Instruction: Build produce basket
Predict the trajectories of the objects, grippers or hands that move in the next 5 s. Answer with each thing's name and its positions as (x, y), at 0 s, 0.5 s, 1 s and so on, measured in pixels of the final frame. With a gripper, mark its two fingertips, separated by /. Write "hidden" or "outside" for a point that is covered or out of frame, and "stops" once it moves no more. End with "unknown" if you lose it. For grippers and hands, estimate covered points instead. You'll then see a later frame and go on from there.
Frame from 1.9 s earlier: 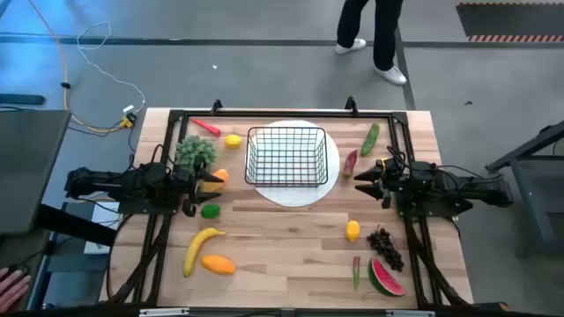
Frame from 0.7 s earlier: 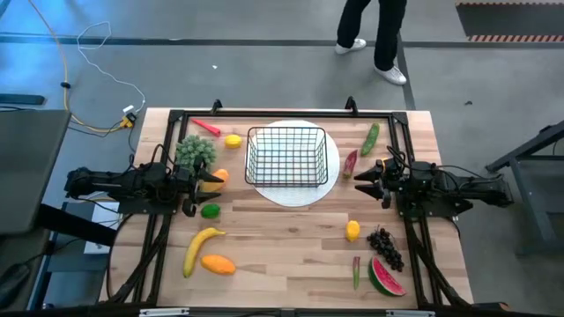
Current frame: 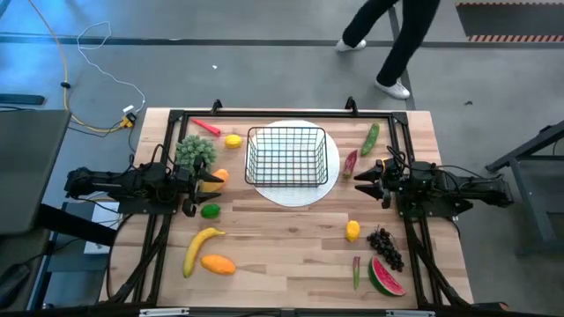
robot's left gripper: (224, 183)/(221, 195) (224, 183)/(221, 195) (224, 183)/(221, 195) (224, 183)/(221, 195) (223, 183)/(221, 195) (223, 183)/(221, 195) (222, 178)/(219, 189) (188, 132)/(185, 139) (208, 129)/(211, 141) (215, 141)/(215, 154) (214, 139)/(214, 151)
robot's right gripper: (354, 186)/(353, 179) (354, 186)/(353, 179) (354, 186)/(353, 179) (354, 182)/(353, 176) (373, 149)/(371, 144) (356, 147)/(360, 139) (348, 148)/(353, 140) (347, 146)/(352, 138) (348, 143)/(352, 135) (347, 146)/(350, 139) (353, 150)/(362, 147)

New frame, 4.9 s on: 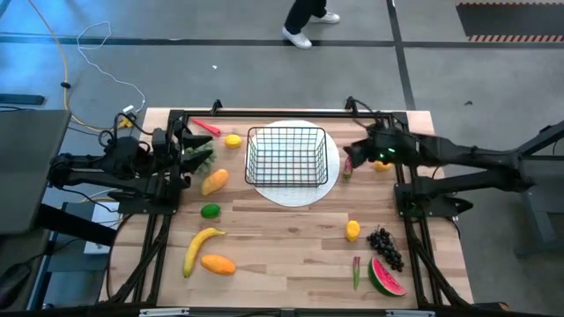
purple toy vegetable: (350, 165) (350, 165) (350, 165) (350, 165) (350, 165) (347, 161) (339, 150) (332, 138) (328, 143) (325, 154) (317, 153)
robot's left gripper: (214, 139)/(214, 151) (213, 135)/(214, 146) (212, 134)/(214, 145) (212, 131)/(214, 143) (212, 131)/(214, 143) (212, 132)/(214, 143) (211, 130)/(214, 141) (213, 133)/(216, 144) (228, 148)/(229, 159) (234, 151)/(234, 163) (233, 148)/(233, 160)
robot's right gripper: (345, 148)/(353, 145) (357, 158)/(368, 157) (351, 162)/(362, 165) (344, 162)/(354, 166) (345, 164)/(354, 167) (347, 161)/(353, 162) (343, 119)/(347, 119) (332, 120)/(334, 115) (327, 161)/(328, 154) (327, 162)/(328, 155) (305, 148)/(310, 145)

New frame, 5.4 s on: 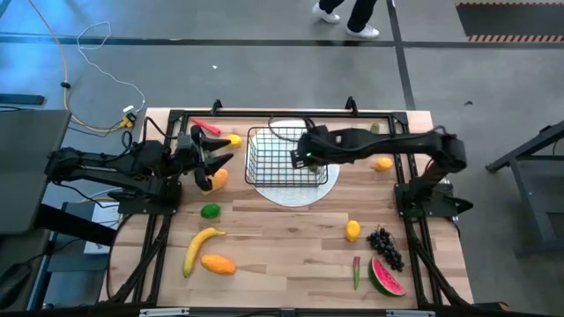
purple toy vegetable: (310, 158) (305, 159) (300, 161) (295, 163) (290, 165) (287, 165) stops
robot's right gripper: (305, 156)/(312, 154) (304, 156)/(310, 155) (301, 157)/(307, 157) (288, 148)/(294, 148) (295, 159)/(302, 159) (283, 160)/(288, 155) (287, 165)/(285, 158) (287, 172)/(286, 165) (287, 173)/(286, 167) (288, 165)/(288, 157) (286, 162)/(286, 150)

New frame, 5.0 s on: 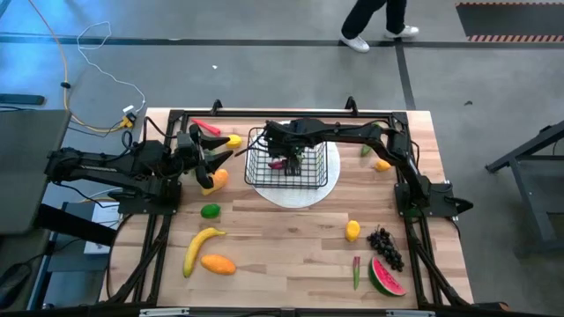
robot's left gripper: (230, 140)/(233, 151) (230, 140)/(233, 151) (232, 143)/(234, 155) (232, 143)/(234, 155) (230, 168)/(230, 178) (193, 217)/(198, 225) (189, 230)/(199, 243) (188, 239)/(201, 253) (188, 238)/(202, 251) (192, 242)/(202, 252) (194, 243)/(200, 248)
robot's right gripper: (286, 162)/(286, 150) (298, 154)/(299, 141) (316, 158)/(320, 147) (325, 152)/(329, 140) stops

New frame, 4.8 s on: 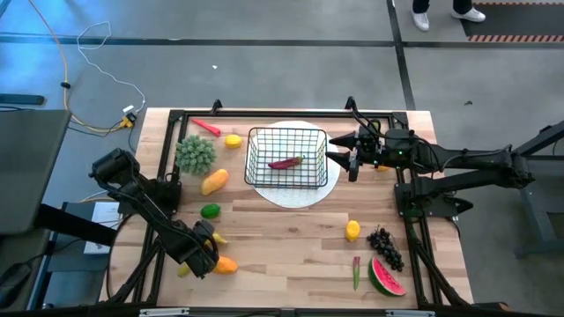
yellow banana: (197, 250) (194, 245) (213, 188) (252, 159) (269, 159) (269, 154) (282, 151) (292, 149) (288, 157) (284, 165) (282, 170)
robot's left gripper: (194, 243)/(201, 250) (190, 236)/(195, 242) (215, 179)/(220, 184) (259, 149)/(261, 157) (275, 150)/(276, 157) (273, 144)/(275, 151) (286, 140)/(289, 148) (296, 149)/(296, 157) (293, 159)/(293, 166) (288, 160)/(288, 167) (286, 161)/(286, 170)

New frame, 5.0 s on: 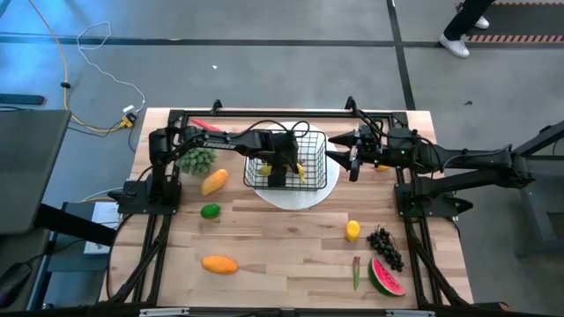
robot's left gripper: (286, 161)/(286, 170) (287, 155)/(287, 169) (285, 153)/(285, 157) (289, 160)/(289, 160) (287, 165)/(287, 165) (296, 137)/(296, 137) (254, 148)/(254, 148) (240, 155)/(240, 155) (241, 152)/(241, 158) (241, 147)/(241, 158) (241, 147)/(241, 158)
robot's right gripper: (325, 151)/(328, 140) (325, 151)/(328, 140) (325, 151)/(328, 140) (325, 150)/(328, 139) (325, 150)/(328, 140) (325, 150)/(328, 139) (325, 149)/(328, 138) (325, 149)/(328, 138) (325, 149)/(328, 138) (325, 149)/(328, 138) (339, 108)/(347, 105)

